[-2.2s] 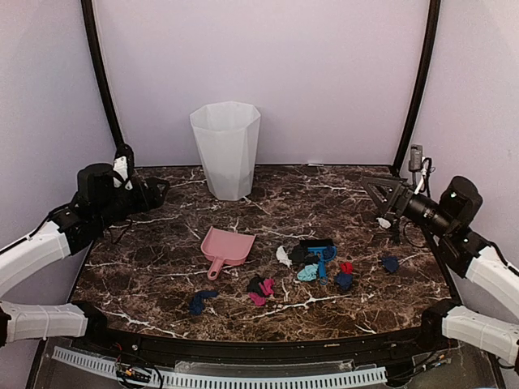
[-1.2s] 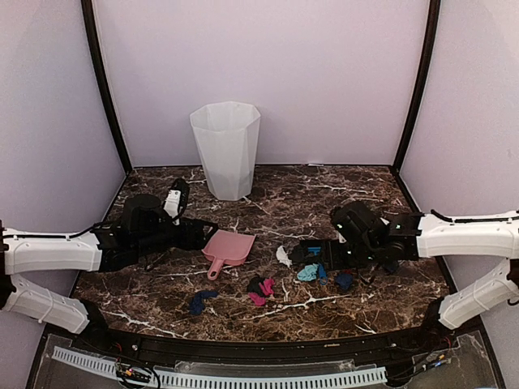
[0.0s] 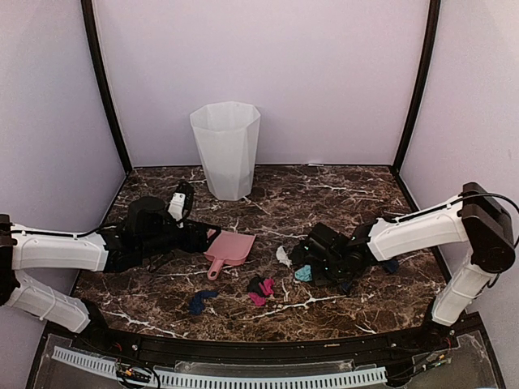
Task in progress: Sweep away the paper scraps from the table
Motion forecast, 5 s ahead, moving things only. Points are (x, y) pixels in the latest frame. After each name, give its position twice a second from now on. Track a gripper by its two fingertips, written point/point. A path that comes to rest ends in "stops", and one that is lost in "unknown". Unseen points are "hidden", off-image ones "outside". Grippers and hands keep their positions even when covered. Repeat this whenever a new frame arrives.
blue hand brush: (319, 255) (320, 243) (323, 211) (307, 193) (287, 194) (287, 194) (284, 162) (279, 129) (275, 119) (277, 125) (276, 125)
robot's left gripper: (201, 225)/(220, 230) (202, 227)/(221, 231) (217, 211)/(233, 216) (247, 195)/(255, 199) (266, 190)/(274, 190) (273, 185)/(273, 184) (272, 167)/(273, 166) (260, 126)/(260, 126) stops
robot's right gripper: (317, 277)/(327, 275) (325, 274)/(330, 273) (326, 238)/(331, 238) (313, 224)/(316, 224) (295, 226)/(299, 224) (294, 225)/(301, 222) (302, 191)/(322, 188) (301, 161)/(306, 160) (293, 142)/(295, 143) (285, 140)/(287, 140) (285, 141)/(286, 142)

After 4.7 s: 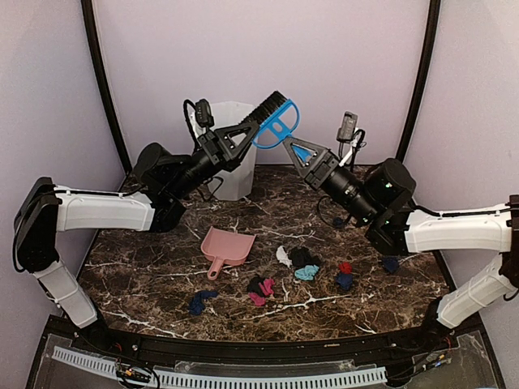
blue hand brush: (277, 125) (278, 127) (287, 137) (303, 158) (313, 180) (316, 193) (317, 197) (325, 201) (320, 215) (290, 255) (276, 275)
pink dustpan: (226, 249) (226, 249) (226, 249) (226, 249) (226, 249) (226, 249) (226, 249) (226, 249) (233, 242) (222, 221) (206, 207)
magenta scrap: (262, 292) (262, 292) (262, 292) (262, 292) (262, 292) (262, 292) (262, 292) (262, 292) (262, 292) (262, 292) (272, 282)
robot's left gripper: (258, 127)/(258, 127) (256, 131)/(256, 131) (243, 163)/(242, 156) (210, 195)/(223, 195) (188, 236)/(205, 241) (194, 264)/(214, 273) (202, 271)/(219, 280) (208, 265)/(221, 271) (216, 262)/(222, 265) (204, 246)/(212, 248) (184, 230)/(191, 232)
robot's right gripper: (284, 141)/(286, 141) (283, 143)/(284, 143) (293, 149)/(294, 149) (311, 168)/(313, 168) (322, 188)/(324, 187) (323, 202)/(325, 201) (325, 204)/(327, 203) (330, 205)/(332, 205) (335, 218)/(337, 217) (301, 262)/(302, 261) (279, 288)/(280, 288)

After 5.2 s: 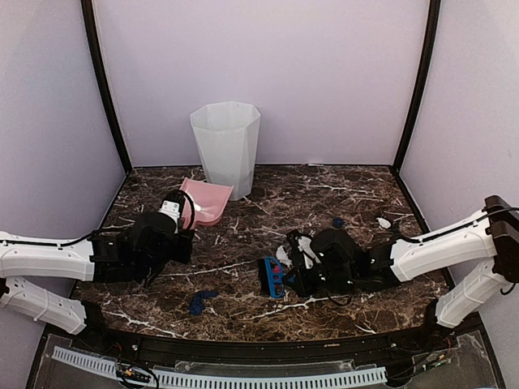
blue hand brush: (275, 277) (301, 247) (309, 227) (316, 207) (304, 221) (296, 230) (302, 223) (321, 218) (305, 238) (291, 249) (303, 244)
pink dustpan: (202, 204) (223, 214) (243, 239) (262, 264) (262, 274) (271, 275) (275, 275) stops
magenta scrap: (277, 277) hidden hidden (300, 255) (299, 257) (298, 260) (296, 263) (296, 263) (295, 264) (286, 277) (280, 283)
narrow black scrap: (265, 280) (289, 251) (289, 251) (289, 250) (289, 252) (286, 264) (281, 281) (282, 282) (284, 283) (280, 287) (280, 293)
long white scrap: (283, 256) (298, 239) (298, 238) (297, 237) (295, 239) (285, 249) (272, 266) (272, 266) (272, 267) hidden hidden
large black scrap: hidden hidden hidden (315, 247) (315, 247) (315, 247) (315, 247) (312, 249) (302, 254) (290, 268) (293, 276)
robot's left gripper: (185, 231)/(193, 232) (201, 235)/(208, 238) (211, 245)/(217, 248) (232, 275)/(237, 281) (235, 286)/(241, 292) (244, 285)/(249, 290) (246, 284)/(252, 290) stops
robot's right gripper: (284, 280)/(286, 279) (307, 250)/(309, 249) (338, 216)/(340, 215) (325, 212)/(327, 210) (312, 226)/(313, 225) (302, 238)/(304, 236) (307, 220)/(309, 219) (334, 226)/(336, 226) (312, 242)/(314, 241) (295, 257)/(297, 256) (313, 240)/(315, 239)

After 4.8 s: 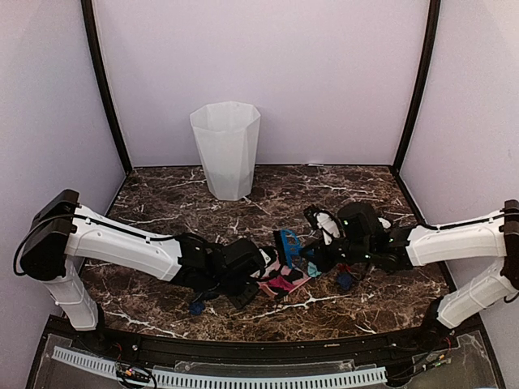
blue hand brush: (291, 249) (330, 234) (315, 249) (304, 251) (313, 236) (336, 216) (360, 210) (372, 206) stops
pink dustpan: (277, 276) (277, 276) (280, 279) (285, 281) (288, 277) (289, 270) (292, 239) (298, 186) (277, 131) (259, 106) (253, 94)
light blue scrap: (315, 268) (315, 267) (305, 273) (299, 274) (298, 269) (299, 262) (299, 230) (301, 176) (279, 122) (256, 98) (244, 90)
magenta scrap: (280, 283) (280, 283) (281, 286) (284, 288) (288, 285) (290, 279) (293, 247) (302, 191) (283, 131) (263, 102) (255, 86)
narrow black scrap: (280, 293) (280, 293) (281, 296) (284, 296) (287, 292) (289, 288) (294, 256) (302, 200) (283, 141) (260, 110) (245, 97)
long white scrap: hidden hidden hidden hidden hidden hidden (285, 230) (284, 186) (264, 134) (247, 109) hidden
large black scrap: (293, 276) (294, 276) (295, 280) (301, 283) (306, 281) (306, 274) (310, 240) (316, 183) (296, 124) (274, 95) (263, 79)
robot's left gripper: (249, 286)/(254, 291) (250, 288)/(255, 293) (251, 290)/(256, 296) (257, 290)/(262, 296) (262, 289)/(266, 295) (260, 283)/(265, 289) (261, 259)/(267, 264) (273, 205)/(280, 209) (256, 148)/(263, 150) (239, 124)/(245, 123) (235, 115)/(240, 113)
robot's right gripper: (300, 253)/(302, 252) (336, 238)/(338, 237) (329, 257)/(331, 256) (308, 258)/(310, 257) (317, 239)/(319, 238) (338, 219)/(340, 219) (365, 219)/(367, 219) (376, 214)/(378, 214) stops

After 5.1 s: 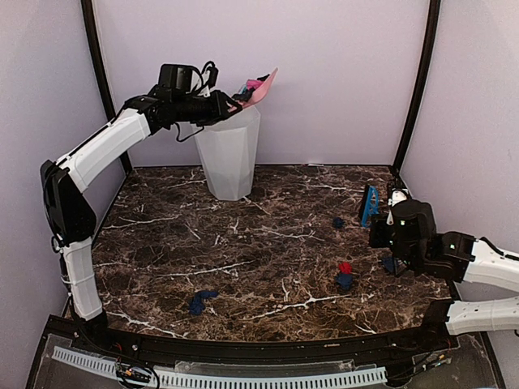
blue hand brush: (371, 207) (368, 208) (368, 208) (368, 208) (366, 202) (360, 188) (356, 189) (342, 195) (326, 210) (339, 196) (378, 199)
pink dustpan: (252, 92) (243, 77) (234, 76) (232, 81) (235, 78) (250, 83) (266, 125) (261, 205) (266, 233) (270, 246) (273, 252)
light blue scrap: (242, 89) hidden hidden (229, 113) hidden hidden hidden hidden hidden hidden hidden
magenta scrap: (254, 84) (237, 71) (223, 72) (213, 91) hidden hidden hidden hidden hidden hidden hidden
narrow black scrap: (244, 96) (230, 86) hidden hidden hidden hidden hidden hidden hidden hidden hidden
large black scrap: (263, 78) (247, 63) hidden hidden hidden hidden hidden hidden hidden hidden hidden
small navy scrap: (338, 223) (338, 223) (338, 223) (338, 223) (338, 223) (338, 223) (338, 223) (337, 223) (324, 231) (315, 237) (313, 238)
robot's left gripper: (235, 112)/(240, 110) (230, 97)/(233, 93) (226, 96)/(227, 90) (226, 108)/(226, 102) (224, 95)/(224, 89) (239, 102)/(244, 99) (244, 153)/(250, 155) (233, 223)/(239, 227) (239, 252)/(245, 257) (237, 259)/(243, 263) (243, 266)/(248, 271)
robot's right gripper: (373, 216)/(376, 216) (371, 216)/(373, 216) (371, 216)/(373, 216) (371, 216)/(373, 216) (370, 214)/(372, 214) (364, 189)/(366, 189) (360, 195)/(362, 195) (348, 199)/(350, 198) (340, 214)/(341, 212) (334, 199)/(335, 197) (396, 194)/(398, 194)

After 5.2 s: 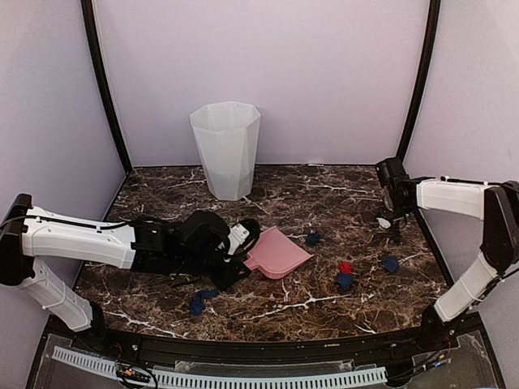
blue hand brush: (394, 207) (394, 222) (358, 221) (337, 218) (380, 217) (378, 231) (332, 228) (321, 213) (307, 206) (290, 218) (281, 232)
pink dustpan: (274, 254) (274, 255) (274, 256) (274, 258) (274, 260) (272, 261) (266, 264) (256, 267) (248, 275) (246, 285) (247, 285)
small navy scrap: (313, 238) (313, 238) (311, 239) (307, 241) hidden hidden hidden hidden (281, 263) (280, 264) (279, 268)
small white scrap: (384, 223) (376, 222) (339, 230) (295, 241) hidden hidden hidden hidden (276, 252) (274, 254) (269, 258)
small black scrap: (395, 236) (394, 236) (392, 236) (392, 236) (391, 236) (372, 237) (325, 243) (310, 247) (300, 250) stops
crumpled black scrap: (394, 226) (386, 225) (348, 228) (295, 238) (286, 242) (286, 243) (285, 245) (284, 245) (284, 246) (283, 249) (281, 255)
robot's left gripper: (243, 267)/(249, 272) (243, 268)/(248, 273) (244, 270)/(249, 275) (244, 271)/(249, 276) (242, 272)/(247, 278) (241, 274)/(247, 279) (235, 276)/(240, 281) (218, 273)/(224, 279) (217, 285)/(223, 291) (217, 293)/(223, 298) (219, 293)/(225, 299)
robot's right gripper: (404, 203)/(406, 202) (394, 219)/(395, 218) (357, 214)/(358, 213) (332, 209)/(334, 208) (393, 208)/(395, 207) (381, 228)/(383, 227) (333, 230)/(334, 229) (314, 219)/(316, 218) (312, 206)/(314, 205) (296, 217)/(297, 215) (296, 218)/(296, 216)

